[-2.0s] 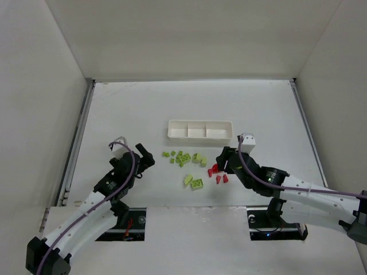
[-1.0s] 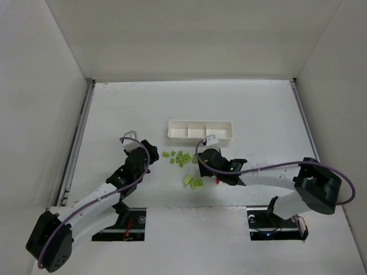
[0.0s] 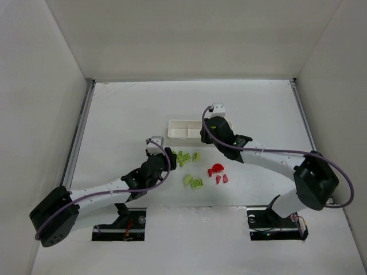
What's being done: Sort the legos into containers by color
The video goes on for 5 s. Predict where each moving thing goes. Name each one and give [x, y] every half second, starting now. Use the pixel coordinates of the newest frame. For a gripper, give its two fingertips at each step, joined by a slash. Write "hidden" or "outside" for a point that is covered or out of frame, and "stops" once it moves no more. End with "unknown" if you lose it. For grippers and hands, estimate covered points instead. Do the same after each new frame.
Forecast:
green sloped brick: [186, 158] [186, 158] hidden hidden hidden hidden hidden hidden hidden hidden [192, 131]
robot's left gripper: [165, 153]/[175, 154] [171, 154]/[181, 156] [184, 153]/[193, 156] [179, 157]/[190, 161] [179, 155]/[191, 160] [184, 154]/[191, 157] [182, 143]/[189, 145] [192, 119]/[199, 120] [195, 124]/[202, 125] [185, 125]/[196, 127] [155, 150]/[166, 149]
robot's right gripper: [202, 132]/[206, 131] [194, 128]/[204, 127] [205, 135]/[215, 134] [205, 136]/[217, 135] [204, 136]/[217, 135] [205, 136]/[217, 135] [206, 136]/[219, 135] [214, 132]/[222, 132] [216, 131]/[228, 132] [216, 152]/[219, 152] [200, 164]/[212, 161]

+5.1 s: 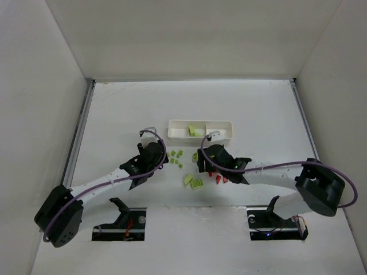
light green brick: [196, 157] [196, 157] [196, 157] hidden hidden [198, 132] stops
small green notched piece: [166, 154] hidden hidden hidden hidden hidden hidden hidden hidden [183, 136] [183, 136]
robot's left gripper: [154, 153]/[165, 151] [158, 154]/[170, 152] [159, 155]/[169, 154] [159, 155]/[169, 153] [162, 152]/[170, 151] [163, 152]/[168, 151] [164, 137]/[170, 137] [175, 128]/[181, 127] [172, 128]/[183, 128] [167, 147]/[179, 147] [173, 170]/[187, 173]
robot's right gripper: [198, 163]/[210, 160] [196, 153]/[206, 152] [197, 155]/[200, 155] [191, 133]/[195, 133] [193, 128]/[202, 127] [196, 127]/[208, 126] [201, 131]/[213, 130] [211, 141]/[216, 141] [212, 164]/[226, 164] [213, 170]/[223, 170] [212, 166]/[222, 167]

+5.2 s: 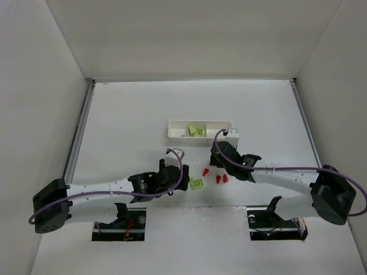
light green rounded brick: [188, 179] hidden hidden hidden [181, 155] [186, 145] [197, 130] hidden hidden [200, 128] [200, 128]
robot's left gripper: [175, 174]/[189, 178] [180, 176]/[192, 180] [181, 179]/[191, 182] [185, 178]/[190, 179] [179, 169]/[184, 170] [182, 144]/[187, 145] [191, 131]/[196, 132] [197, 128]/[201, 129] [195, 126]/[204, 128] [172, 141]/[182, 142] [167, 157]/[175, 158]
robot's right gripper: [212, 156]/[222, 157] [217, 129]/[226, 130] [216, 128]/[227, 129] [204, 161]/[215, 159] [202, 170]/[211, 169] [204, 170]/[207, 169] [212, 156]/[214, 156] [222, 136]/[224, 137] [220, 130]/[223, 131] [216, 125]/[223, 127] [209, 131]/[216, 131]

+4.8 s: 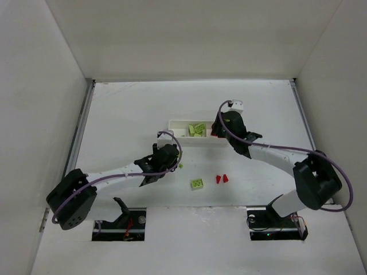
small red slope piece: [218, 179] [218, 179] [218, 179] hidden hidden hidden hidden [219, 128] [217, 136] stops
green square studded brick: [197, 184] [197, 184] [197, 184] [197, 184] [197, 184] [197, 184] [197, 184] [197, 184] hidden hidden [194, 140]
robot's left gripper: [165, 157]/[174, 157] [169, 158]/[175, 158] [169, 156]/[173, 156] [173, 132]/[177, 132] [178, 129]/[181, 128] [175, 128]/[184, 127] [175, 142]/[186, 143] [185, 171]/[199, 177] [189, 176]/[202, 184] [195, 182]/[201, 186] [190, 143]/[197, 145]
robot's right gripper: [213, 126]/[220, 127] [210, 143]/[217, 144] [213, 156]/[220, 156] [218, 173]/[222, 173] [216, 178]/[222, 178] [215, 178]/[220, 178] [216, 176]/[218, 176] [220, 136]/[222, 136] [217, 126]/[226, 127] [219, 128]/[228, 129] [221, 138]/[230, 138]

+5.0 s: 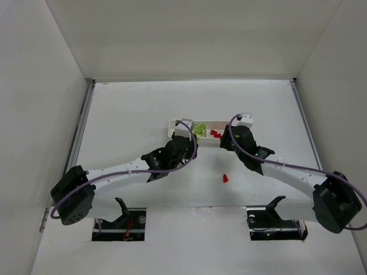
green square studded brick: [194, 140] [197, 131] [198, 132] hidden hidden [197, 133] stops
small red slope piece: [225, 178] [225, 178] [225, 178] [225, 178] [225, 178] [225, 178] hidden hidden [225, 131] hidden hidden
robot's left gripper: [190, 143]/[197, 145] [189, 130]/[196, 130] [191, 131]/[198, 130] [191, 134]/[200, 133] [189, 134]/[203, 133] [181, 130]/[193, 130] [167, 155]/[178, 155] [171, 159]/[180, 160] [167, 155]/[176, 155] [171, 151]/[178, 151] [171, 151]/[178, 151]
robot's right gripper: [221, 138]/[230, 138] [219, 142]/[228, 142] [219, 142]/[227, 142] [219, 141]/[228, 141] [223, 151]/[227, 151] [220, 171]/[230, 172] [223, 176]/[225, 176] [225, 137]/[226, 137] [219, 124]/[227, 126] [208, 132]/[217, 132] [206, 133]/[215, 133]

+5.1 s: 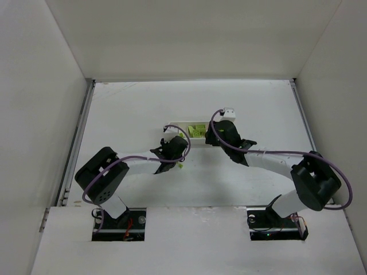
tiny green piece: hidden hidden [177, 158] [177, 158] [177, 158] hidden hidden hidden hidden hidden [185, 129]
robot's left gripper: [172, 152]/[178, 151] [172, 151]/[176, 151] [173, 132]/[178, 132] [173, 128]/[182, 127] [151, 135]/[160, 132] [142, 151]/[150, 147] [144, 152]/[152, 149] [147, 156]/[156, 153] [161, 167]/[170, 166] [171, 162]/[179, 162] [177, 162]/[185, 163]
robot's right gripper: [206, 134]/[214, 134] [206, 135]/[214, 135] [202, 135]/[206, 135] [186, 147]/[191, 145] [174, 155]/[182, 151] [175, 158]/[180, 156] [174, 159]/[178, 157] [178, 154]/[179, 153] [179, 130]/[184, 129] [190, 134]/[194, 134] [198, 132]/[205, 132]

